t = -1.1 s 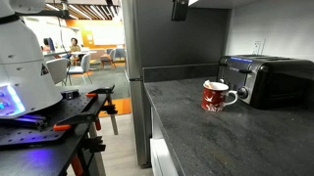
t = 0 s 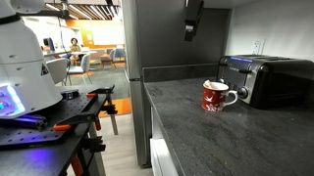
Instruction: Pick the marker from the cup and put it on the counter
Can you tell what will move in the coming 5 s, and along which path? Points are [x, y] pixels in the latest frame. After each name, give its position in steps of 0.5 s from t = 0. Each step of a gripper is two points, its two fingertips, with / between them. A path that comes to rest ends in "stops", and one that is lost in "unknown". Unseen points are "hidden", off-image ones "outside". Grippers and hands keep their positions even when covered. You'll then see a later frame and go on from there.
orange and white marker: [213, 93] [213, 93] [213, 93] [213, 93] [213, 93] [213, 93] [213, 92] [215, 91] [219, 85] [214, 77] [206, 68]
gripper: [189, 41]/[193, 36] [209, 67]/[211, 60] [219, 77]/[222, 70] [214, 79]/[219, 74] [211, 83]/[215, 80] [211, 87]/[215, 84] [210, 89]/[214, 86] [211, 87]/[213, 85] [215, 82]/[217, 80] [211, 74]/[213, 73] [208, 62]/[210, 60]

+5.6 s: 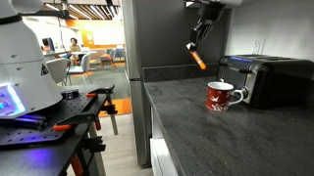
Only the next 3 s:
orange and white marker: [196, 57] [180, 63] [178, 73] [178, 80] [177, 84] [175, 97] [175, 104]
gripper: [193, 51]/[195, 50] [175, 56]/[176, 55] [176, 71]/[176, 68] [175, 78]/[174, 75] [174, 88]/[172, 84] [180, 96]/[176, 90] [195, 100]/[180, 87]

